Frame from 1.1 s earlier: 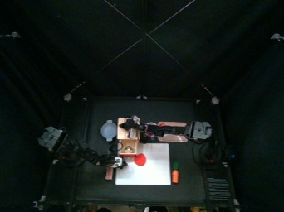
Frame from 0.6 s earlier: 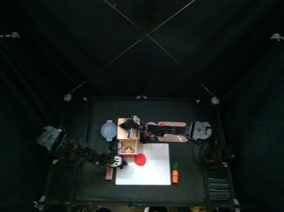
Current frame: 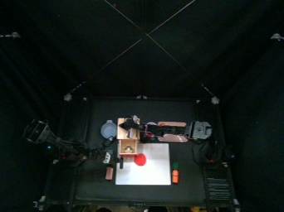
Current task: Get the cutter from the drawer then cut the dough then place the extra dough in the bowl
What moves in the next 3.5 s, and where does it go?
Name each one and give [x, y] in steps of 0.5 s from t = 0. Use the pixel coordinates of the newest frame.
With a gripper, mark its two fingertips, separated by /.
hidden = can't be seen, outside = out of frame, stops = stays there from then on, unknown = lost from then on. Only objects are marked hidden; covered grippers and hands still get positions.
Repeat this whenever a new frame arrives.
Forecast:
left gripper: [119, 162]/[119, 160] [117, 154]/[118, 152] [116, 146]/[116, 144] stops
right gripper: [120, 125]/[120, 127] [120, 128]/[120, 129] [121, 131]/[121, 132] [123, 138]/[123, 140] [126, 144]/[125, 147] stops

